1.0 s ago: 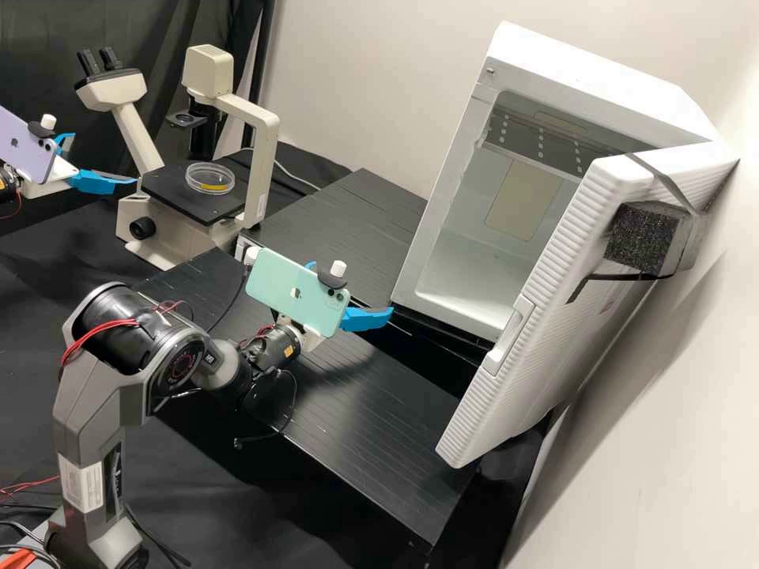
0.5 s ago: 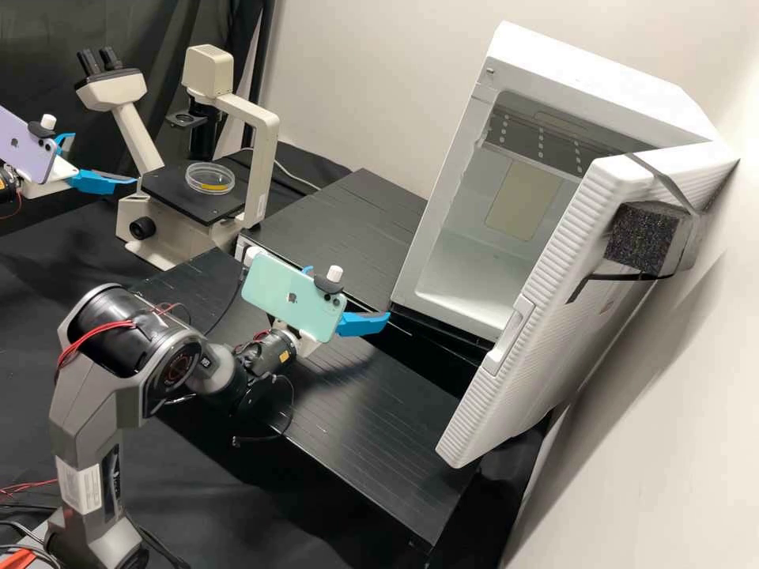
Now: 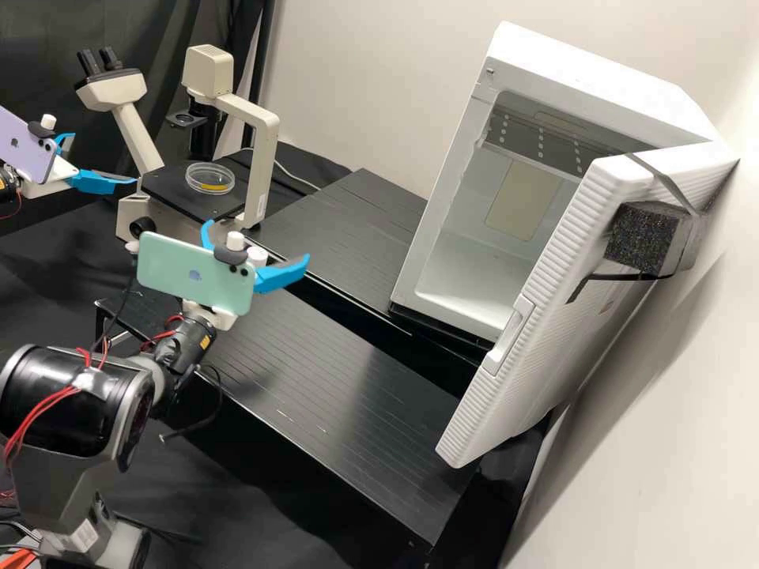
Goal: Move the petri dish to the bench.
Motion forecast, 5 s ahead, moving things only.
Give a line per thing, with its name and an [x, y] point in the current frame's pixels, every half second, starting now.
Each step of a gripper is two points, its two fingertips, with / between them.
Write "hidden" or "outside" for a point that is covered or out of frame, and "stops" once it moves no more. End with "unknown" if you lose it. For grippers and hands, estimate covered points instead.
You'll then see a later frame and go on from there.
robot's right gripper: [312, 269]/[210, 230] [281, 191]/[179, 157] [251, 172]/[156, 145] [231, 180]/[139, 157] [233, 196]/[148, 160] [238, 183]/[154, 157] [243, 188]/[163, 161] [236, 185]/[178, 166] [236, 189]/[178, 172] stops

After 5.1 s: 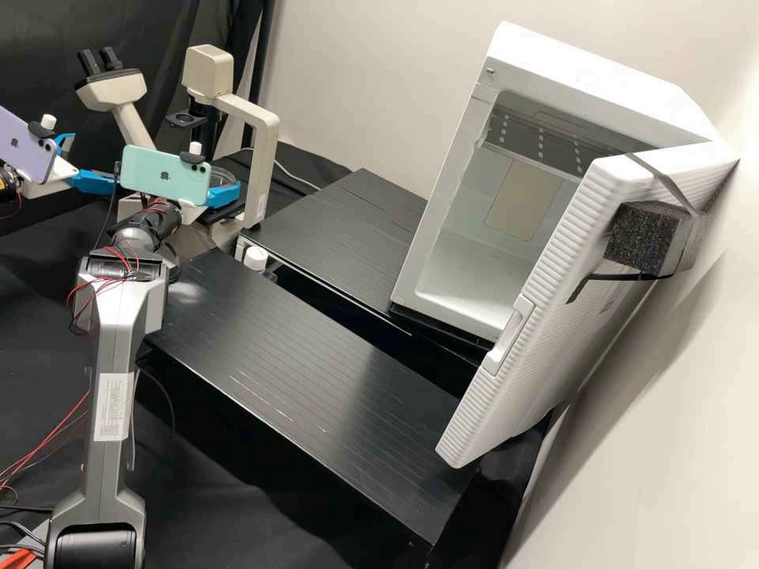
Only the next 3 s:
clear petri dish: [211, 181] [213, 184] [244, 230] [276, 290] [301, 342] stops
robot's right gripper: [237, 194]/[179, 176] [241, 185]/[179, 164] [270, 226]/[204, 207] [315, 316]/[251, 283] [331, 362]/[271, 319] [338, 378]/[255, 318] [344, 371]/[260, 305]

